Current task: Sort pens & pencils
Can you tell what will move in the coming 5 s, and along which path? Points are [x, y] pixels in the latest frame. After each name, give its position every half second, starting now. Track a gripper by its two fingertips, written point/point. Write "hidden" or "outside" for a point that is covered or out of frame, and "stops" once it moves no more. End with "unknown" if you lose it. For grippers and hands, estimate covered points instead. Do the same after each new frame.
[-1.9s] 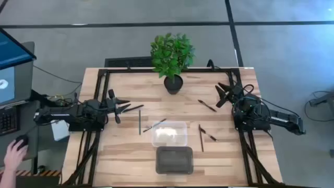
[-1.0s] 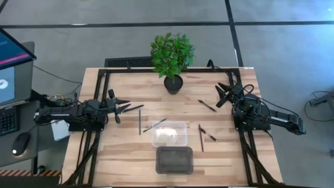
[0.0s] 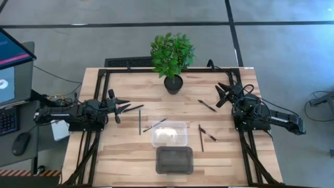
robot's right gripper: [215, 86]/[218, 83] [215, 86]/[218, 83] [216, 85]/[218, 83] [212, 92]/[214, 89] [209, 100]/[212, 97] [209, 106]/[211, 104] [208, 107]/[212, 102] [209, 109]/[213, 104] stops

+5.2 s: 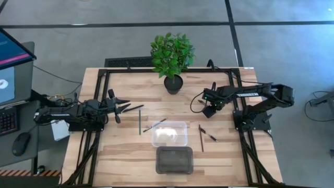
black pen: [207, 105] [207, 105] hidden hidden hidden [180, 114] [174, 125] [172, 131] [171, 134] stops
robot's right gripper: [210, 112]/[215, 109] [210, 111]/[212, 109] [211, 110]/[212, 109] [210, 110]/[211, 109] [199, 108]/[200, 107] [184, 122]/[185, 121] [178, 129]/[179, 128] [178, 135]/[178, 133] [178, 135]/[178, 133] [178, 133]/[178, 131] [193, 118]/[195, 114]

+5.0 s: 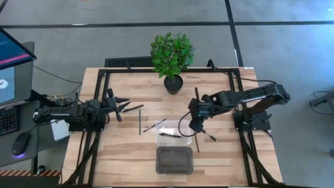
robot's right gripper: [193, 118]/[195, 114] [204, 118]/[209, 110] [201, 128]/[206, 121] [201, 134]/[205, 126] [201, 134]/[206, 127] [201, 133]/[206, 126] [204, 131]/[206, 127] [205, 130]/[206, 128] [205, 130]/[206, 128] [204, 129]/[205, 127] [189, 122]/[190, 119]

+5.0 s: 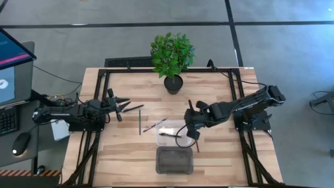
robot's left gripper: [130, 99]/[131, 102] [130, 99]/[131, 102] [130, 100]/[131, 102] [130, 100]/[131, 102] [130, 100]/[131, 102] [130, 100]/[131, 102] [130, 100]/[131, 102] [130, 98]/[132, 103] [127, 98]/[130, 103] [127, 101]/[129, 106] [124, 105]/[127, 110]
robot's right gripper: [189, 122]/[190, 119] [175, 123]/[175, 120] [172, 130]/[172, 127] [171, 130]/[171, 127] [172, 132]/[172, 126] [175, 126]/[175, 118] [195, 109]/[198, 101] [204, 104]/[207, 98] [203, 106]/[206, 99] [201, 103]/[204, 96] [200, 105]/[203, 99]

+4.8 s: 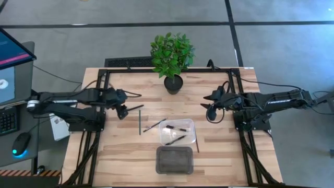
black pen: [133, 109] [133, 109] [133, 109] [133, 109] [133, 109] [133, 109] [139, 106] [155, 113] [169, 123] [175, 130] [175, 133]
robot's left gripper: [124, 102]/[127, 107] [126, 103]/[129, 108] [126, 107]/[128, 112] [127, 109]/[129, 113] [127, 110]/[128, 112] [127, 110]/[128, 111] [133, 108]/[133, 108] [150, 114]/[150, 114] [165, 123]/[165, 124] [169, 131]/[169, 132] [168, 133]/[168, 134]

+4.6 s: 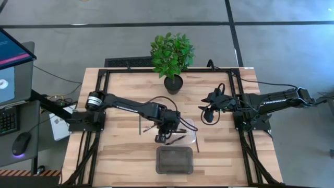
robot's left gripper: [169, 132]/[169, 133] [168, 132]/[168, 134] [168, 129]/[168, 131] [165, 112]/[164, 115] [145, 100]/[145, 103] [140, 99]/[141, 102] stops
robot's right gripper: [198, 107]/[201, 101] [198, 107]/[201, 101] [198, 107]/[201, 101] [199, 116]/[201, 111] [200, 124]/[203, 120] [202, 138]/[206, 133] [198, 150]/[202, 145] [195, 151]/[200, 146] [202, 149]/[207, 144] [208, 146]/[213, 141] [206, 146]/[211, 141]

